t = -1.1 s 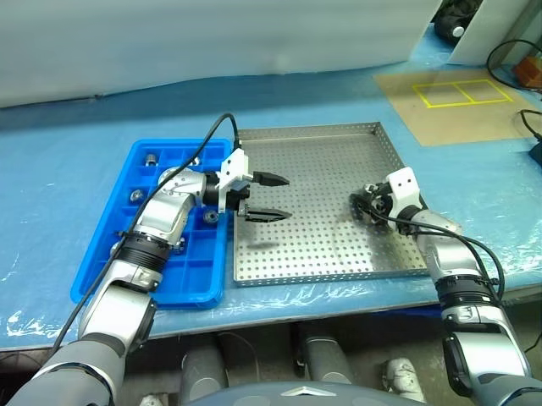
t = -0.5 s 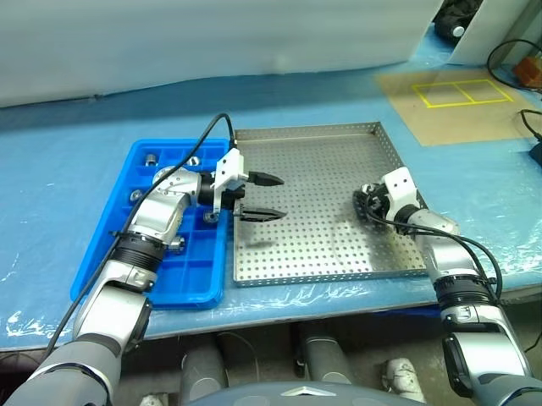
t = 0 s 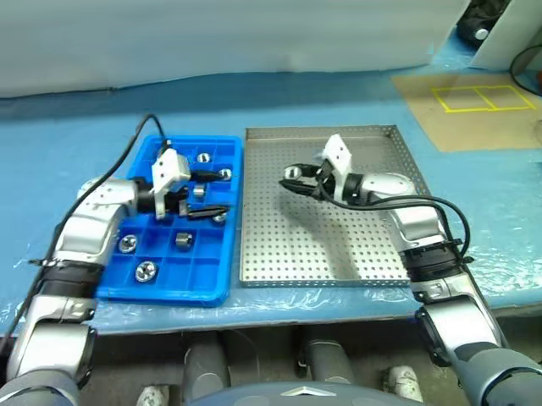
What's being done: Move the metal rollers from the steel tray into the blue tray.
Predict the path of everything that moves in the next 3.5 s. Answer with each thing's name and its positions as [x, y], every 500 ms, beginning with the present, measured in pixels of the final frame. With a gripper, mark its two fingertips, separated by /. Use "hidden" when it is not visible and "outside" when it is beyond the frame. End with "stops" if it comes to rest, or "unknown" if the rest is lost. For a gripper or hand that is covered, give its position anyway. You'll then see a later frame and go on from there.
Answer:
metal roller: [292, 173] [242, 207] [220, 230] [224, 244] [227, 259] [223, 266] [204, 271] [206, 272]
left gripper: [225, 176]/[230, 207] [191, 195]/[203, 227] [169, 214]/[188, 244] [175, 207]/[193, 238] [181, 200]/[198, 231] [220, 178]/[233, 207] [256, 170]/[263, 200] [243, 167]/[252, 196]
right gripper: [279, 182]/[290, 167] [234, 220]/[235, 201] [213, 245]/[210, 225] [215, 249]/[211, 223] [217, 252]/[212, 222] [265, 192]/[273, 166] [305, 190]/[324, 169] [302, 178]/[320, 157]

